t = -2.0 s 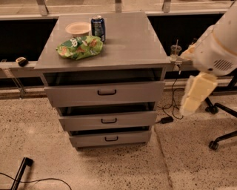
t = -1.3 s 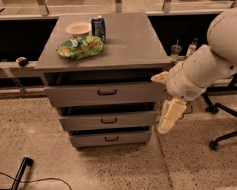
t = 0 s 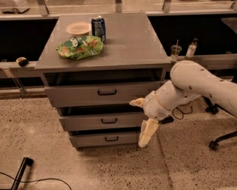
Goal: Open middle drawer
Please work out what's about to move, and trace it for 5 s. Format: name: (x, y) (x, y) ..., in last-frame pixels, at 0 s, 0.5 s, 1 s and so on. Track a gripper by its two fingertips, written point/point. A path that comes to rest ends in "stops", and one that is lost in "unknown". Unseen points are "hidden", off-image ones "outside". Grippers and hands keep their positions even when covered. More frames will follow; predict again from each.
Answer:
robot gripper: (130, 103)/(141, 146) (129, 104)/(140, 146) (127, 106)/(137, 146) (126, 105)/(137, 145) (127, 106)/(135, 143) (129, 108)/(134, 142) (133, 109)/(136, 142) (136, 109)/(139, 141) (136, 106)/(139, 137) (134, 106)/(136, 136) (131, 108)/(133, 135)

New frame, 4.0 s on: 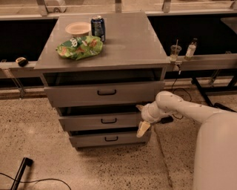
gray drawer with black handle: (108, 117) (108, 117) (108, 117) (108, 118) (108, 122) (108, 123) stops
robot gripper: (136, 106)/(139, 137) (134, 106)/(136, 136) (131, 108)/(133, 135) (130, 112)/(131, 131) (130, 118)/(131, 130) (130, 121)/(131, 135) (128, 125)/(131, 140) (127, 128)/(130, 143) (128, 124)/(131, 139) (127, 124)/(130, 139) (126, 124)/(129, 139)

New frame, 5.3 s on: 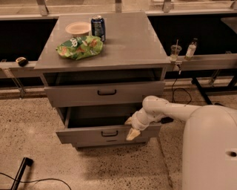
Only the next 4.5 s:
gray drawer with black handle: (108, 124) (109, 129) (109, 132) (109, 133) (109, 133) (109, 133) (109, 133) (109, 136) (109, 137) (109, 138)
robot gripper: (125, 124)/(128, 140) (125, 132)/(128, 147) (124, 133)/(127, 148) (124, 131)/(127, 144) (125, 130)/(127, 136) (124, 132)/(126, 133) (122, 139)/(123, 141) (119, 144)/(121, 145) (118, 146)/(120, 148) (118, 148)/(120, 150)

